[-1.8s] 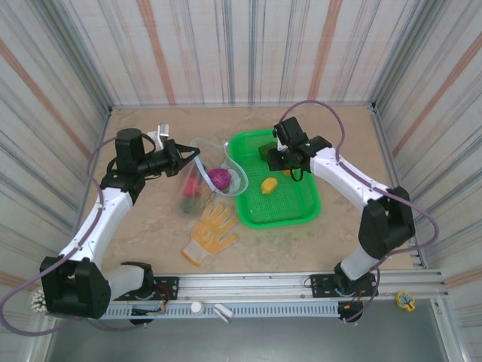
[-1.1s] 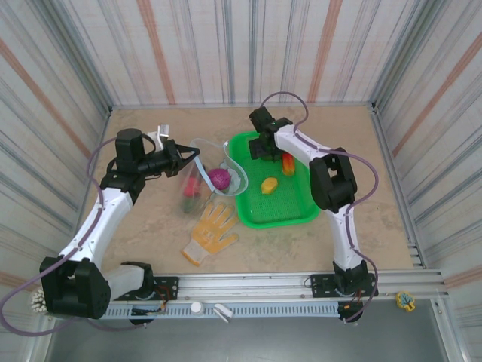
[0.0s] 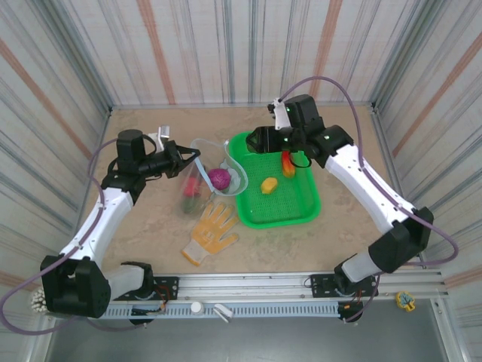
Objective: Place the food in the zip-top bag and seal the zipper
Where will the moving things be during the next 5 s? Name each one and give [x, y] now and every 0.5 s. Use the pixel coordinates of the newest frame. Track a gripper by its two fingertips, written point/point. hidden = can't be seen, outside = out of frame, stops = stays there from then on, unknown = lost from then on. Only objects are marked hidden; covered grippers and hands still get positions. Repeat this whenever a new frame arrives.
green bell pepper: [257, 142] [227, 161] [217, 158] [213, 156] [210, 159] [207, 162] stops
robot's left gripper: [199, 153]/[199, 153] [201, 154]/[201, 154] [202, 154]/[202, 154] [202, 152]/[202, 152] [201, 155]/[201, 155] [203, 166]/[203, 166] [204, 165]/[204, 165] [205, 170]/[205, 170] stops
robot's right gripper: [249, 140]/[267, 139] [216, 164]/[232, 166] [204, 152]/[222, 156] [200, 154]/[224, 159] [214, 146]/[228, 146] [266, 164]/[283, 166] [260, 182]/[282, 185] [259, 183]/[279, 187] [263, 177]/[276, 181] [258, 177]/[275, 181] [263, 184]/[272, 186]

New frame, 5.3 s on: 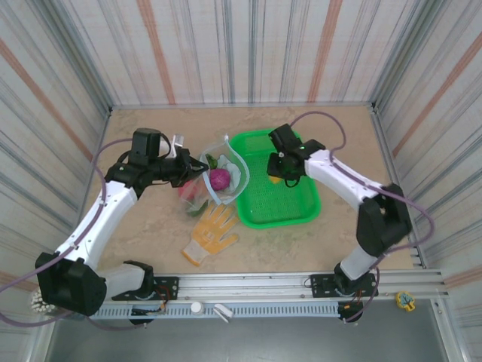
yellow toy potato: [276, 175] [236, 166] [204, 188] [195, 195] [192, 199] stops
red-orange mango: hidden hidden hidden hidden [288, 164] [288, 164] [287, 162] [285, 161] [276, 146] [241, 176] [223, 171]
robot's right gripper: [271, 170]/[281, 173] [233, 165]/[243, 164] [202, 172]/[218, 170] [211, 169]/[221, 167] [264, 155]/[274, 157] [279, 168]/[296, 168] [276, 165]/[291, 163] [280, 165]/[289, 164] [270, 152]/[280, 152] [239, 183]/[247, 180] [219, 174]/[227, 172]

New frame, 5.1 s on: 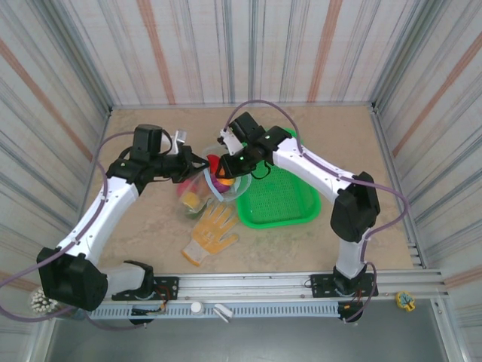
clear zip-top bag: [212, 177] [212, 177] [212, 177] [210, 178] [208, 179] [206, 180] [204, 187] [204, 187] [206, 187] [206, 183] [210, 173]
green plastic basket: [274, 178] [274, 178] [274, 178] [274, 178] [274, 178] [274, 178] [273, 161] [264, 131] stops
green bell pepper: [212, 165] [213, 164] [213, 164] [211, 166] [210, 167] [208, 169] [207, 176] [207, 177] [209, 178] [207, 174] [205, 164]
yellow toy potato: [191, 200] [191, 201] [191, 201] [189, 201] [187, 202] [185, 202] [182, 209] [182, 210] [182, 210] [183, 209] [191, 204]
red-orange mango: [220, 170] [215, 173] [198, 187] [197, 187] [197, 188] [196, 188] [195, 192] [195, 193] [194, 195] [194, 191] [198, 185]
purple cabbage: [220, 182] [221, 182] [221, 182] [219, 183] [217, 184] [215, 185] [215, 192] [215, 194] [217, 195] [215, 193] [217, 189]
dark green avocado: [196, 209] [196, 209] [196, 209] [195, 209] [194, 210] [194, 210] [192, 217] [191, 218] [191, 218] [193, 214] [196, 209]
robot's left gripper: [209, 165]/[209, 165] [208, 162]/[208, 162] [208, 162]/[208, 162] [205, 165]/[205, 164] [196, 162]/[196, 162] [192, 161]/[192, 161] [188, 164]/[188, 163] [188, 163]/[189, 163] [194, 166]/[194, 166] [193, 166]/[193, 166] [169, 162]/[177, 159]
robot's right gripper: [217, 177]/[225, 174] [207, 180]/[216, 178] [206, 175]/[219, 174] [243, 158]/[250, 157] [255, 210]/[263, 207] [251, 243]/[261, 237] [282, 211]/[298, 209] [292, 168]/[309, 172] [233, 167]/[247, 161] [218, 159]/[218, 159] [202, 130]/[202, 130]

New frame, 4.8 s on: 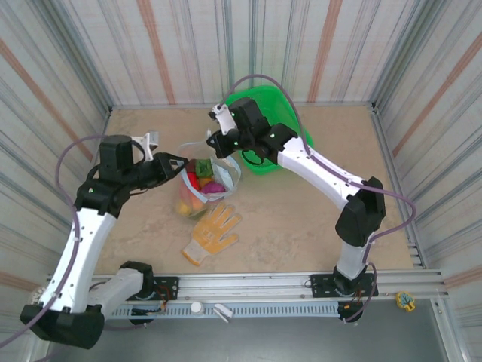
clear zip-top bag: [206, 176] [214, 170] [223, 173] [229, 180] [233, 179] [235, 177] [236, 175] [236, 172] stops
green bell pepper: [203, 168] [208, 158] [208, 165] [210, 175] [213, 175] [215, 173] [216, 172] [218, 172] stops
yellow toy potato: [185, 207] [201, 199] [214, 205] [220, 212] [227, 211] [230, 209] [231, 206] [235, 201] [239, 199] stops
red-orange mango: [194, 185] [206, 185] [218, 194] [225, 202] [232, 201] [236, 199] [236, 197] [240, 192] [242, 189] stops
purple cabbage: [213, 191] [222, 188] [235, 189] [242, 193] [247, 190] [251, 187] [252, 186] [253, 179] [254, 175] stops
red apple: [188, 193] [199, 183] [204, 187] [206, 195] [212, 195] [214, 194] [215, 192] [218, 192] stops
orange fruit: [205, 182] [215, 172] [222, 174] [225, 180] [228, 178] [230, 177] [231, 175] stops
dark purple plum: [191, 167] [196, 157] [192, 166] [192, 177] [196, 178] [198, 177] [199, 176] [200, 179] [202, 183] stops
robot's left gripper: [182, 165]/[187, 162] [164, 149]/[175, 149] [193, 129]/[206, 138] [212, 137]/[217, 148] [211, 135]/[216, 147] [217, 135]/[221, 147] [223, 142]/[223, 142] [226, 144]/[226, 145] [227, 144]/[227, 144] [227, 144]/[228, 146] [233, 144]/[233, 144]
robot's right gripper: [208, 142]/[209, 142] [202, 124]/[202, 124] [213, 143]/[213, 142] [220, 152]/[220, 152] [224, 146]/[224, 146] [227, 144]/[227, 144] [231, 147]/[230, 143] [246, 142]/[248, 126] [235, 144]/[236, 137] [235, 142]/[235, 141] [235, 143]/[235, 141]

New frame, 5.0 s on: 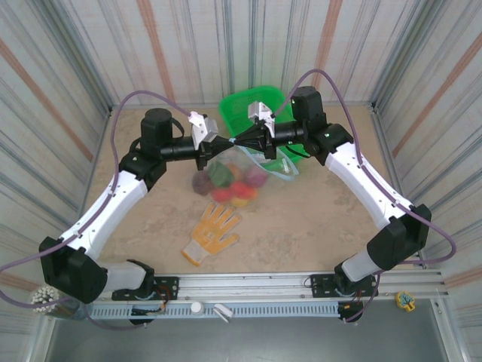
clear zip-top bag: [239, 171] [239, 173] [228, 173] [220, 168] [211, 163] [202, 162] [189, 167] [185, 170] [190, 170] stops
green bell pepper: [220, 174] [221, 178] [212, 179] [202, 174] [192, 169] [182, 171] [173, 180] [169, 184] [172, 181] stops
yellow toy potato: [240, 200] [240, 201] [235, 202] [226, 199] [218, 196] [212, 194] [211, 194] [212, 193] [215, 192] stops
red-orange mango: [243, 190] [245, 192] [238, 192] [228, 189] [218, 186] [209, 184] [201, 182] [197, 175] [201, 165] stops
purple cabbage: [256, 176] [257, 177] [249, 176] [240, 174] [231, 172] [220, 170] [207, 168] [199, 162] [199, 156] stops
red apple: [221, 193] [223, 196] [215, 198] [206, 194] [197, 190] [191, 190] [191, 196] [192, 197] [195, 194] stops
orange fruit: [233, 172] [233, 174] [225, 176] [216, 172] [208, 169] [199, 169] [191, 176] [187, 179] [190, 178] stops
dark purple plum: [203, 183] [203, 186] [196, 189] [186, 184] [177, 179] [171, 182] [171, 197] [172, 203] [174, 200] stops
robot's left gripper: [233, 144]/[233, 144] [232, 147]/[232, 147] [218, 143]/[219, 143] [196, 131]/[196, 131] [180, 126]/[180, 126] [173, 131]/[173, 131] [151, 156]/[151, 155] [143, 151]/[143, 151] [147, 166]/[152, 161] [134, 150]/[158, 140] [128, 171]/[153, 164]
robot's right gripper: [235, 143]/[235, 141] [238, 147]/[238, 146] [245, 151]/[245, 150] [254, 159]/[254, 158] [263, 164]/[263, 163] [263, 164]/[264, 163] [244, 151]/[245, 149] [226, 136]/[234, 124] [233, 150]/[244, 135] [272, 147]/[298, 133] [323, 160]/[350, 163]

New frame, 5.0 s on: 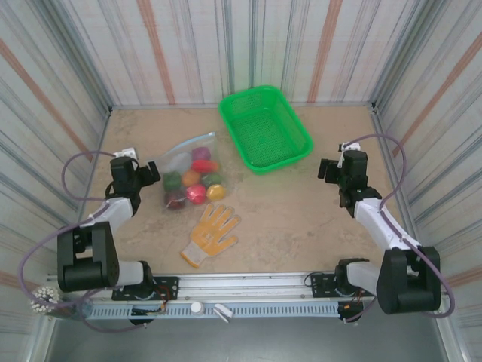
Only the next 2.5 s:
clear zip-top bag: [193, 170] [202, 169] stops
green bell pepper: [172, 181] [184, 180] stops
yellow toy potato: [216, 192] [227, 191] stops
red-orange mango: [205, 166] [216, 165] stops
purple cabbage: [200, 156] [210, 155] stops
red apple: [197, 194] [207, 193] stops
dark green avocado: [212, 180] [222, 179] stops
orange fruit: [191, 178] [203, 177] stops
dark purple plum: [175, 199] [186, 198] stops
robot's left gripper: [129, 171]/[153, 164] [147, 174]/[172, 174] [148, 168]/[173, 169] stops
robot's right gripper: [323, 161]/[350, 164] [323, 172]/[347, 175] [320, 165]/[344, 167] stops

